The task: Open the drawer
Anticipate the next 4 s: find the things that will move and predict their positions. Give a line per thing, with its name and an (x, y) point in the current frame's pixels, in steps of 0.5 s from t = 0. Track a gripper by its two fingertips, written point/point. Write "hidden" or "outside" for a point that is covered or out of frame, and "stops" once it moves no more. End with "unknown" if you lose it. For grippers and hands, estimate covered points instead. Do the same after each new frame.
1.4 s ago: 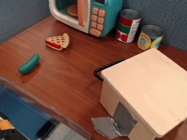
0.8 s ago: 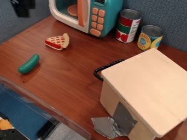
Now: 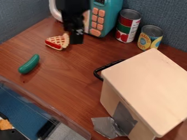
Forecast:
wooden drawer with red front: (142, 94) (142, 94) (142, 94) (142, 94) (142, 94) (135, 85) (129, 80) (123, 74) (120, 70)
black robot gripper: (77, 44)/(73, 40) (95, 59)/(91, 55) (106, 70)/(102, 66) (106, 74)/(102, 70) (106, 79)/(102, 74) (98, 67)/(94, 63) (92, 54)/(88, 50) (86, 41)/(82, 38) (82, 34)/(79, 30)

